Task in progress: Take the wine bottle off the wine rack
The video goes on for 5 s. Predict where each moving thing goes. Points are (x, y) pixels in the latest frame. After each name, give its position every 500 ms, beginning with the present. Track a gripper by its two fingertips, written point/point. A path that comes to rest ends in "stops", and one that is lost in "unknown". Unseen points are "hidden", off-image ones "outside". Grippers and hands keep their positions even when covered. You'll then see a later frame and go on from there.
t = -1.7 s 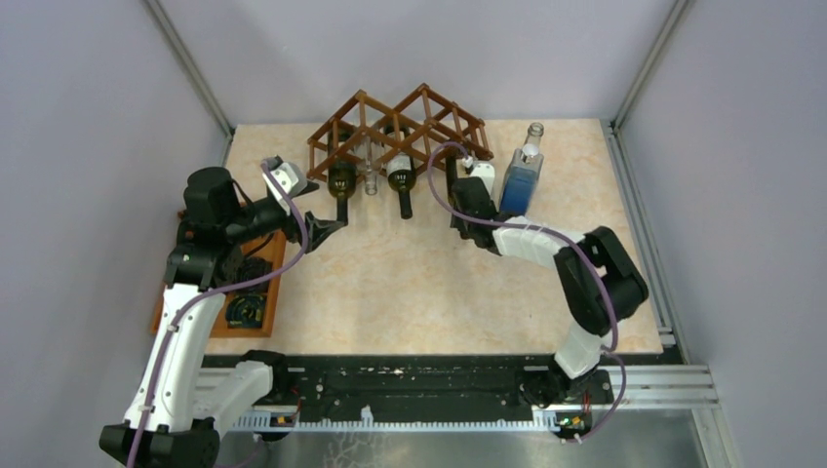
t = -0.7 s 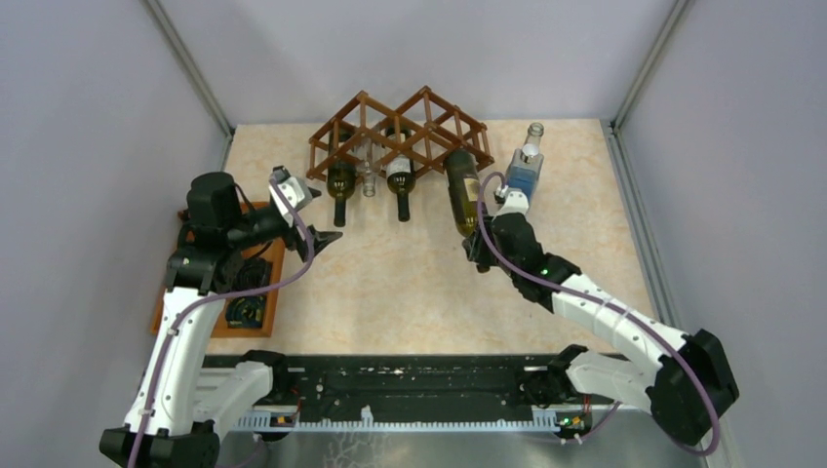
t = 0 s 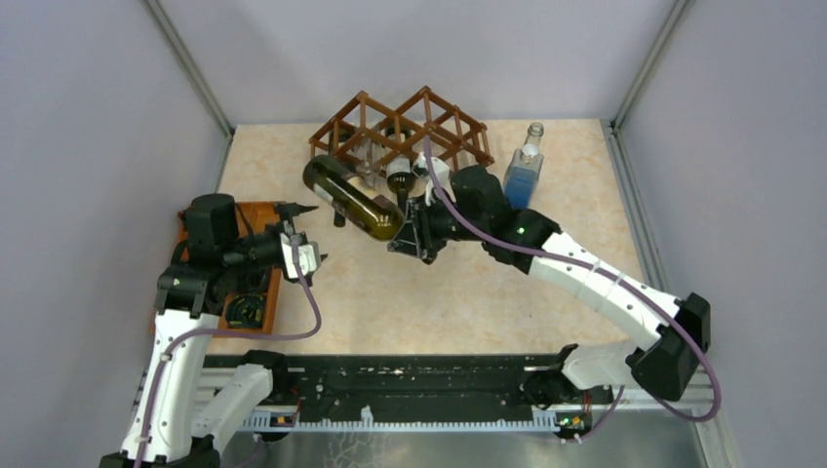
green wine bottle with brown label: (355, 202) (342, 229) (329, 256) (326, 262) (329, 252) (331, 244) (332, 237) (340, 236) (383, 239) (420, 225) (458, 210)
robot's left gripper: (318, 207)/(327, 253) (319, 219)/(322, 261) (318, 235)/(315, 275) (318, 238)/(318, 274) (325, 234)/(333, 271) (331, 228)/(343, 262) (335, 230)/(348, 262) (338, 232)/(349, 264) (335, 221)/(349, 258) (330, 215)/(347, 252) (330, 215)/(347, 251)
robot's right gripper: (390, 245)/(397, 240) (370, 280)/(377, 274) (354, 298)/(361, 291) (346, 296)/(363, 276) (353, 240)/(383, 219) (361, 222)/(393, 206) (338, 205)/(364, 193) (339, 195)/(348, 191) (377, 199)/(387, 195) (448, 181)/(459, 178) (463, 170)/(474, 168)

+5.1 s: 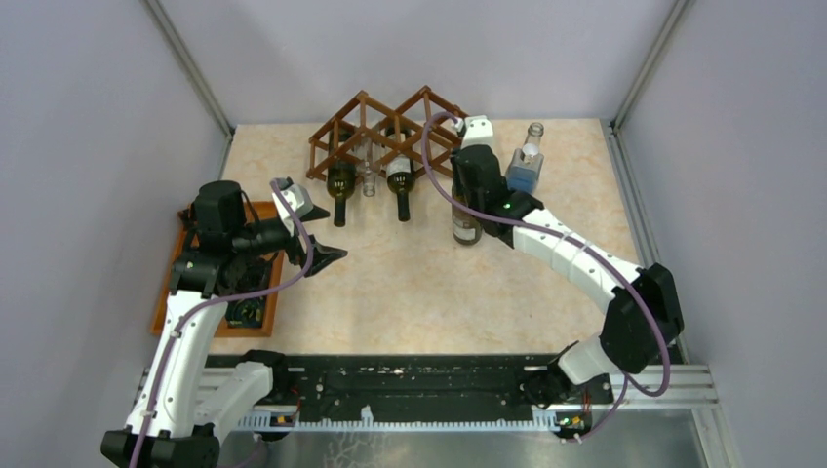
green wine bottle with brown label: (468, 206) (471, 199) (475, 191) (478, 186) stops
robot's right gripper: (462, 169)/(473, 168) (467, 162)/(478, 161) (472, 154)/(483, 154) (477, 146)/(488, 146) (467, 142)/(494, 142) (453, 108)/(496, 110) (394, 156)/(433, 149) (386, 206)/(420, 199) (388, 209)/(419, 207) (391, 200)/(416, 199) (393, 202)/(410, 202)

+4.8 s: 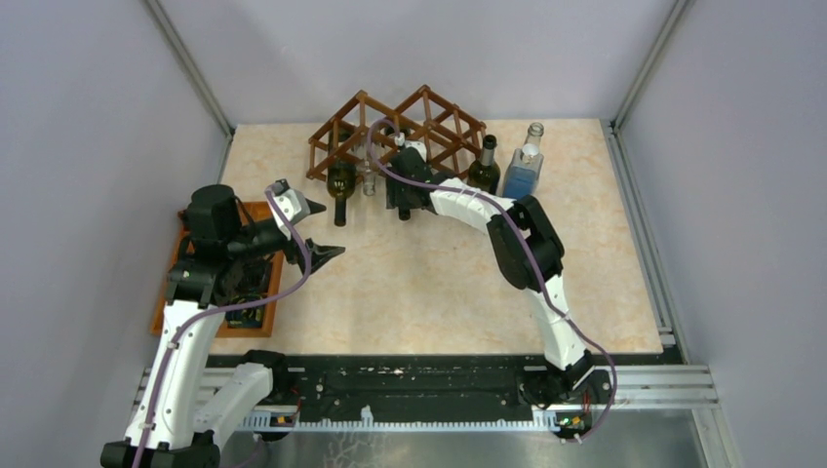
green wine bottle with white label: (399, 167) (401, 170) (404, 180) (408, 195) (411, 200) (413, 205) (412, 204) (412, 208) (394, 237) (354, 255) (336, 265)
robot's left gripper: (326, 208)/(344, 247) (326, 209)/(344, 248) (326, 211)/(345, 250) (327, 213)/(345, 252) (327, 213)/(345, 252) (327, 214)/(345, 252) (327, 214)/(345, 252) (327, 213)/(344, 253) (329, 216)/(337, 262) (334, 228)/(333, 271) (335, 242)/(328, 279)
robot's right gripper: (392, 202)/(412, 202) (397, 202)/(406, 202) (402, 220)/(412, 220) (408, 236)/(417, 235) (414, 248)/(423, 247) (413, 248)/(422, 247) (415, 254)/(424, 253) (422, 257)/(432, 255) (418, 288)/(427, 285) (386, 301)/(394, 297) (366, 312)/(373, 307)

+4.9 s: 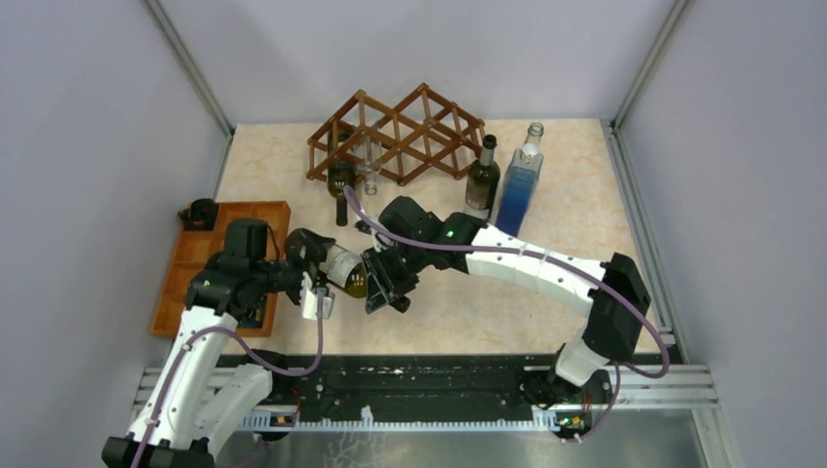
green wine bottle with white label: (336, 265) (338, 263) (340, 261) (341, 259) (338, 255) (347, 255) (381, 260) (448, 244) (472, 215) (463, 201) (454, 187)
robot's left gripper: (336, 241)/(328, 279) (333, 248)/(326, 280) (331, 248)/(329, 284) (336, 246)/(341, 283) (339, 245)/(350, 278) (340, 245)/(351, 276) (338, 238)/(352, 275) (331, 234)/(349, 268) stops
robot's right gripper: (368, 310)/(376, 305) (359, 316)/(372, 308) (367, 260)/(398, 248) (370, 240)/(403, 231) (362, 226)/(391, 220) (358, 210)/(366, 209) (392, 217)/(401, 215) (447, 209)/(458, 207) (472, 181)/(483, 180) (449, 167)/(459, 166) (439, 148)/(449, 147)

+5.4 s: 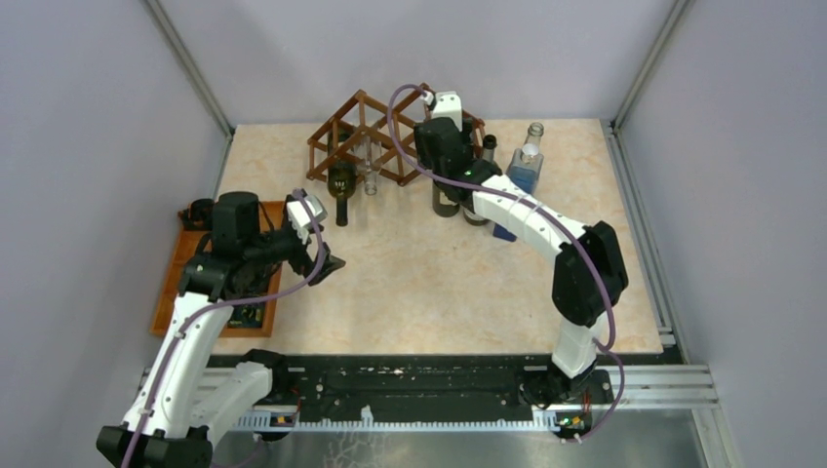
clear glass bottle: (370, 159) (370, 159) (370, 159) (370, 159) (370, 159) (370, 159) (370, 159) (371, 159) (374, 173) (377, 185) (374, 202)
robot's left gripper: (324, 229)/(345, 261) (298, 214)/(327, 235) (283, 214)/(313, 231) (284, 216)/(313, 235) (285, 219)/(313, 239) (284, 219)/(313, 240) (285, 223)/(313, 244) (286, 223)/(314, 245) (288, 223)/(314, 250) (292, 219)/(315, 251) (295, 219)/(316, 254)
robot's right gripper: (430, 148)/(458, 145) (421, 120)/(465, 118) (348, 139)/(390, 130) (363, 177)/(397, 170) (359, 177)/(389, 173) (357, 181)/(380, 178) (359, 176)/(376, 175) (364, 180)/(373, 180) (369, 208)/(380, 208) (381, 219)/(391, 220) (389, 232)/(399, 232)

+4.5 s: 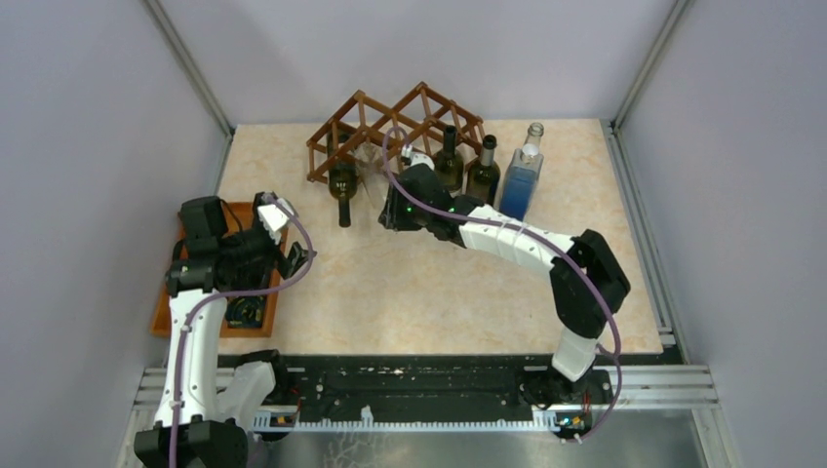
clear glass bottle: (377, 185) (374, 201) (370, 218) (366, 234) (362, 246) (358, 253) (355, 252) (352, 251) stops
robot's left gripper: (292, 219)/(315, 251) (295, 219)/(316, 254) (308, 221)/(323, 261) (351, 229)/(352, 273) (352, 225)/(353, 266) (348, 231)/(350, 259) (355, 245)/(362, 270) (363, 251)/(369, 274) stops
robot's right gripper: (381, 219)/(391, 219) (389, 232)/(399, 232) (401, 237)/(411, 236) (389, 262)/(398, 260) (379, 273)/(387, 270) (364, 270)/(387, 262) (375, 238)/(407, 229) (357, 221)/(380, 216) (356, 216)/(376, 213) (340, 215)/(373, 209) (337, 223)/(367, 218)

